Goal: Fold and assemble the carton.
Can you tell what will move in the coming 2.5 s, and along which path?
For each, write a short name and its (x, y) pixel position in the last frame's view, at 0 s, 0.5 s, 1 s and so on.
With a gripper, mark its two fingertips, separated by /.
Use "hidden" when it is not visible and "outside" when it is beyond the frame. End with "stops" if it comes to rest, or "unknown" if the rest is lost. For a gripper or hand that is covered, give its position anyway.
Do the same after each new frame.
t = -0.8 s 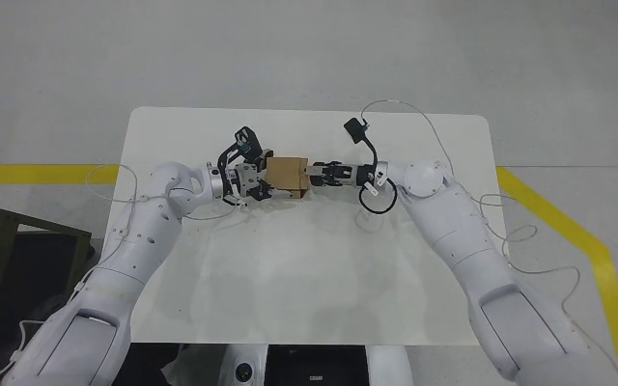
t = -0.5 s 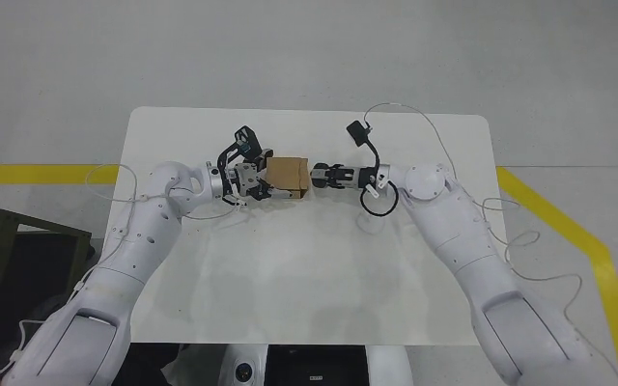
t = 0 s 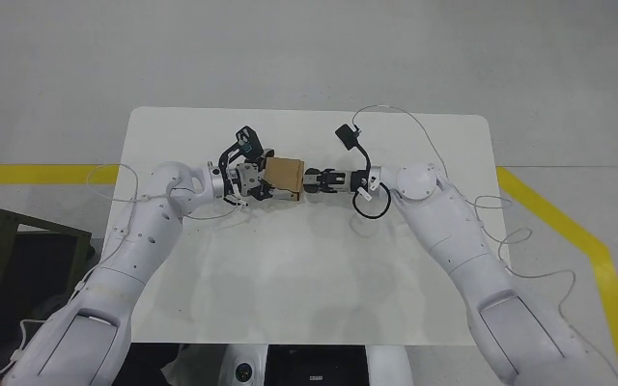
robot's left gripper: (273, 155)/(292, 197) (273, 155)/(292, 196) (251, 135)/(275, 166) (212, 106)/(243, 125) (190, 85)/(226, 105) (179, 74)/(215, 93)
robot's right gripper: (301, 179)/(301, 180) (300, 178)/(300, 178) (311, 167)/(314, 168) (343, 162)/(358, 150) (376, 149)/(403, 122) (396, 132)/(430, 102)

